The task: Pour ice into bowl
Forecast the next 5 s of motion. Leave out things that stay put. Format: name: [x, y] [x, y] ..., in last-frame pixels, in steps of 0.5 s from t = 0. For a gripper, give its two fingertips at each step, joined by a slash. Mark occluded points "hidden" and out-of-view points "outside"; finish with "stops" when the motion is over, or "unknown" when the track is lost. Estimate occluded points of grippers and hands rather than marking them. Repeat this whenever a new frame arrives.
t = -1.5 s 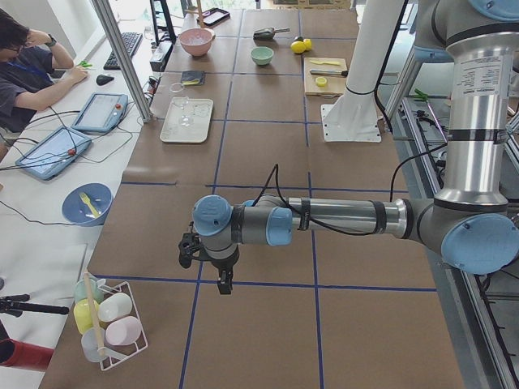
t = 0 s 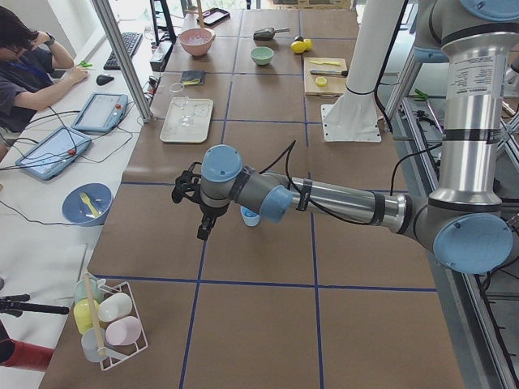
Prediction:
green bowl: [262, 56] [262, 56] [262, 56] [262, 56] [262, 56] [262, 57] [258, 61] [254, 64] [254, 78] [255, 95] [254, 110]
robot's left gripper: [206, 231]/[217, 206] [234, 203]/[239, 181] [252, 197]/[253, 175] [257, 199]/[257, 177] [257, 200]/[257, 178] [258, 203]/[257, 181] [265, 206]/[263, 185] [275, 205]/[272, 185] [281, 210]/[278, 190] [279, 221]/[275, 201] [272, 227]/[269, 206]
robot's right gripper: [251, 16]/[252, 12] [251, 32]/[253, 28] [261, 48]/[263, 43] [265, 56]/[266, 50] [266, 58]/[267, 54] [266, 57]/[266, 57] [266, 56]/[266, 56] [259, 64]/[259, 64] [259, 85]/[260, 85] [262, 102]/[262, 102] [258, 117]/[258, 116]

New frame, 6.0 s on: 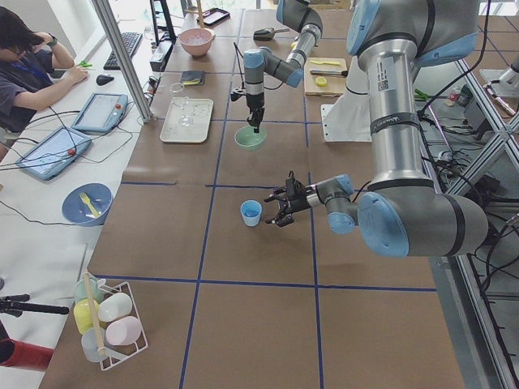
light blue cup: [251, 213] [251, 213] [251, 213] [251, 213] [250, 214] [246, 210] [241, 202] [235, 195] [231, 181] [230, 163] [230, 159]
robot's left gripper: [265, 222]/[264, 202] [265, 220]/[265, 201] [264, 226]/[263, 207] [259, 230]/[258, 211] [254, 230]/[253, 211] [246, 229]/[245, 211] [242, 225]/[242, 207] [230, 210]/[232, 198] [224, 192]/[228, 181] [222, 172]/[227, 163] [221, 166]/[227, 161]
robot's right gripper: [258, 137]/[259, 136] [255, 140]/[257, 139] [250, 141]/[256, 135] [249, 141]/[257, 132] [248, 139]/[256, 131] [245, 134]/[253, 125] [243, 125]/[251, 116] [243, 116]/[250, 108] [246, 106]/[252, 98] [252, 96]/[257, 88] [256, 91]/[260, 83]

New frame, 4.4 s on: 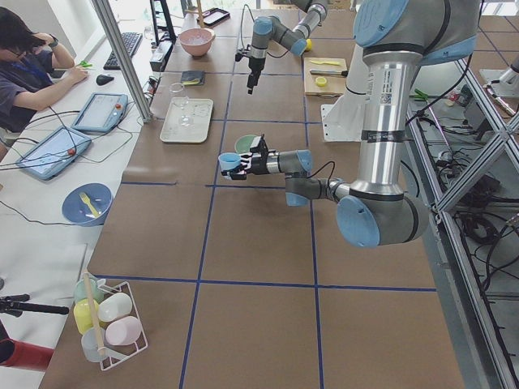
light blue cup: [230, 164] [230, 160] [234, 155] [238, 150] [241, 146] [243, 143] [244, 143] [244, 142] [245, 141] [245, 140] [248, 137]
robot's left gripper: [222, 174]/[227, 165] [221, 167]/[227, 160] [224, 161]/[230, 159] [231, 151]/[236, 153] [232, 145]/[238, 151] [235, 139]/[240, 149] [235, 139]/[239, 152] [235, 138]/[240, 152] [235, 137]/[240, 151] [236, 135]/[241, 147] [239, 137]/[243, 145]

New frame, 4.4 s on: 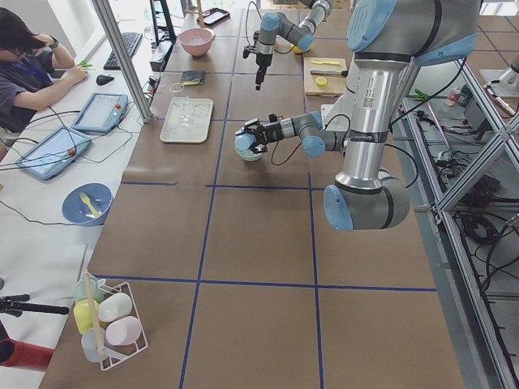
light blue cup: [245, 140] [248, 137] [250, 134] [252, 134] [253, 140] [253, 147] [252, 163] [250, 183] [248, 200] [246, 204] [245, 209]
robot's left gripper: [236, 135]/[241, 148] [238, 136]/[243, 145] [242, 138]/[247, 141] [244, 137]/[248, 134] [245, 138]/[248, 132] [245, 152]/[248, 142] [245, 182]/[249, 170] [243, 206]/[246, 193] [240, 210]/[243, 197] [237, 217]/[240, 204] [237, 221]/[240, 208]
robot's right gripper: [259, 93]/[263, 85] [259, 93]/[263, 85] [259, 92]/[263, 85] [259, 93]/[263, 85] [261, 94]/[265, 87] [263, 98]/[267, 90] [264, 107]/[268, 100] [262, 115]/[267, 108] [261, 123]/[266, 115] [258, 129]/[263, 121] [255, 134]/[260, 126]

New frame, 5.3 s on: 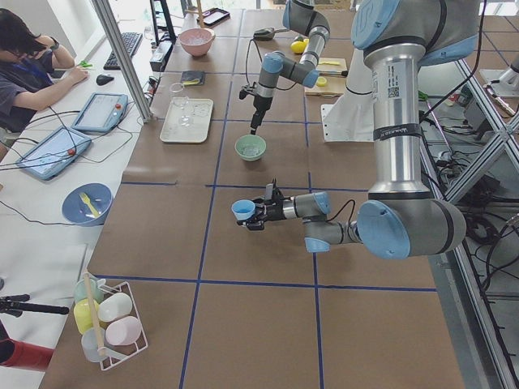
light blue cup: [244, 211] [244, 213] [243, 215] [243, 216] [243, 217] [243, 217] [245, 219] [247, 221] stops
robot's left gripper: [237, 223]/[240, 210] [237, 224]/[240, 211] [236, 227]/[240, 210] [236, 228]/[241, 210] [237, 229]/[241, 211] [237, 229]/[242, 211] [239, 233]/[244, 214] [241, 234]/[246, 215] [244, 229]/[249, 210] [244, 226]/[251, 207] [245, 224]/[251, 205]

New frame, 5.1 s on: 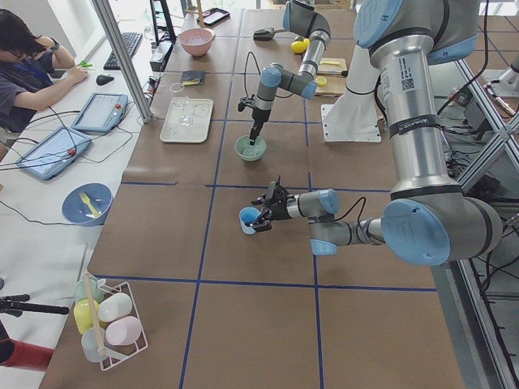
green bowl: [251, 148] [251, 148] [251, 148] [251, 143] [249, 133] [249, 115] [249, 91] [252, 74] [256, 62] [259, 51] [259, 51]
robot's left gripper: [245, 224]/[252, 205] [244, 224]/[251, 206] [240, 224]/[247, 205] [234, 220]/[242, 201] [222, 221]/[232, 204] [212, 226]/[224, 211] [204, 234]/[219, 220] [198, 241]/[213, 224] [195, 240]/[210, 221] [195, 244]/[209, 224] [198, 250]/[211, 228]
robot's right gripper: [252, 146]/[257, 139] [254, 146]/[256, 144] [255, 145]/[255, 145] [252, 142]/[252, 142] [251, 135]/[251, 135] [252, 111]/[252, 111] [251, 85]/[252, 85] [252, 67]/[252, 66] [258, 53]/[258, 53] [260, 51]/[260, 51] [258, 49]/[259, 47]

